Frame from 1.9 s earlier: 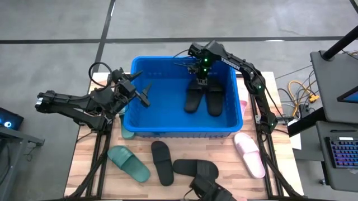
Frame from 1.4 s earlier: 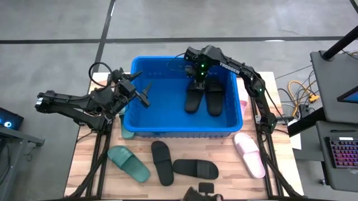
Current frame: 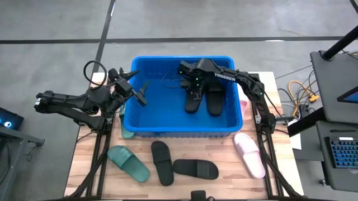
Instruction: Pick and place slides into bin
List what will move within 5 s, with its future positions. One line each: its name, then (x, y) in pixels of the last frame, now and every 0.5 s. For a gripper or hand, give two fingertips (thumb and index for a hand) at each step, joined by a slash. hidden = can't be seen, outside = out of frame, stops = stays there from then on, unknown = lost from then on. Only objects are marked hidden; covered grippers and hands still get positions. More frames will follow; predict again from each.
human hand: outside outside outside (216, 200)/(213, 193) (219, 200)/(215, 194) outside outside (222, 198)/(212, 195) (223, 198)/(214, 195) stops
robot's right gripper: (193, 94)/(193, 87) (195, 92)/(195, 85) (197, 93)/(196, 86) (196, 90)/(195, 84) (197, 85)/(197, 85) (193, 83)/(193, 83) (195, 89)/(195, 89) (194, 83)/(194, 83) (193, 78)/(193, 78) (196, 83)/(196, 83) (201, 89)/(200, 87)

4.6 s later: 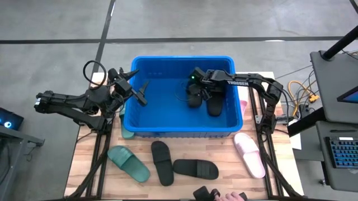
robot's left gripper: (140, 69)/(149, 78) (140, 69)/(149, 78) (140, 69)/(149, 78) (140, 69)/(150, 78) (140, 69)/(150, 78) (140, 69)/(149, 78) (140, 69)/(150, 78) (141, 70)/(150, 79) (141, 70)/(150, 80) (150, 82)/(155, 94) (153, 87)/(156, 98)
robot's right gripper: (197, 85)/(197, 85) (202, 90)/(200, 87) (202, 92)/(201, 86) (195, 92)/(194, 87) (196, 93)/(194, 89) (194, 90)/(193, 86) (196, 90)/(195, 87) (197, 89)/(196, 81) (194, 81)/(197, 73) (199, 83)/(203, 74) (204, 105)/(207, 95)

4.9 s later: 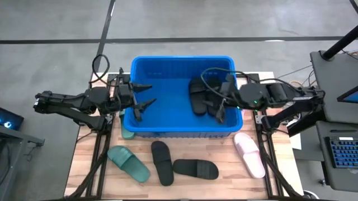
green slide: (129, 164) (129, 164) (129, 164) (129, 164) (129, 164) (129, 164) (129, 164) (130, 168) (132, 173) (139, 165) (152, 136)
robot's left gripper: (153, 86)/(156, 98) (158, 93)/(159, 103) (157, 122)/(152, 129) (134, 153)/(136, 157) (131, 164)/(136, 170) (126, 162)/(133, 168) (120, 158)/(127, 164) (121, 156)/(124, 159) (124, 159)/(124, 159) (148, 161)/(148, 161) (169, 107)/(169, 107)
robot's right gripper: (203, 101)/(206, 91) (214, 122)/(214, 110) (217, 126)/(217, 114) (217, 126)/(216, 114) (217, 125)/(217, 113) (217, 125)/(217, 113) (218, 125)/(217, 113) (218, 125)/(217, 113) (218, 125)/(217, 113) (217, 123)/(217, 111) (217, 122)/(217, 110)

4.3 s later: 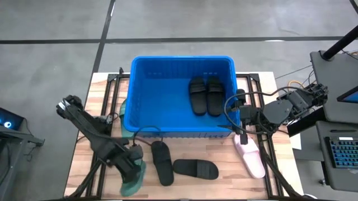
green slide: (133, 176) (147, 147) (160, 118) (174, 89) (175, 91) (177, 94) (178, 94) (180, 95) stops
robot's left gripper: (132, 166)/(132, 166) (164, 131)/(164, 131) (168, 88)/(168, 88) (172, 77)/(172, 77) (175, 81)/(175, 81) (178, 82)/(178, 82) (180, 86)/(180, 86) (182, 84)/(182, 84) (184, 84)/(184, 85) (183, 84)/(184, 91) (184, 81)/(185, 90)
robot's right gripper: (218, 125)/(217, 113) (217, 123)/(217, 111) (218, 105)/(222, 94) (224, 84)/(232, 76) (224, 80)/(232, 73) (224, 80)/(232, 72) (224, 80)/(233, 72) stops

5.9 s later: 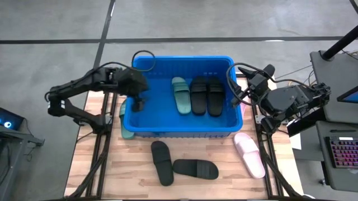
black slide: (199, 96) (199, 96) (199, 96) (199, 96) (200, 96) (205, 97) (205, 97) (206, 97) stops
black slide: (215, 97) (215, 97) (215, 97) (215, 97) (216, 97) (222, 97) (222, 97) (223, 97) stops
green slide: (182, 95) (182, 95) (182, 95) (182, 95) (183, 95) (188, 95) (188, 95) (189, 96) stops
blue plastic bin: (183, 96) (183, 96) (183, 96) (183, 96) (184, 96) (191, 97) (191, 97) (192, 97) stops
robot's left gripper: (146, 89)/(148, 99) (124, 89)/(128, 99) (117, 107)/(121, 116) (118, 109)/(123, 117) (119, 111)/(124, 119) (131, 112)/(136, 119) (123, 116)/(130, 122) (127, 113)/(133, 119) (129, 109)/(135, 115) (129, 113)/(133, 118) (131, 115)/(131, 115)

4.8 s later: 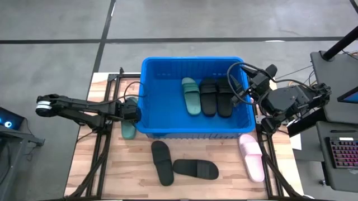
robot's left gripper: (129, 113)/(132, 115) (130, 121)/(130, 121) (125, 121)/(125, 121) (118, 118)/(118, 119) (117, 109)/(119, 121) (118, 109)/(122, 120) (121, 111)/(124, 121) (122, 112)/(125, 122) (124, 111)/(127, 118) (125, 114)/(127, 118) (127, 114)/(128, 116)
robot's right gripper: (230, 75)/(240, 67) (230, 74)/(240, 67) (230, 74)/(240, 67) (230, 74)/(240, 67) (230, 74)/(240, 67) (230, 74)/(240, 67) (230, 74)/(240, 67) (230, 74)/(240, 67) (230, 74)/(240, 67) (233, 71)/(243, 63) (235, 69)/(244, 62)

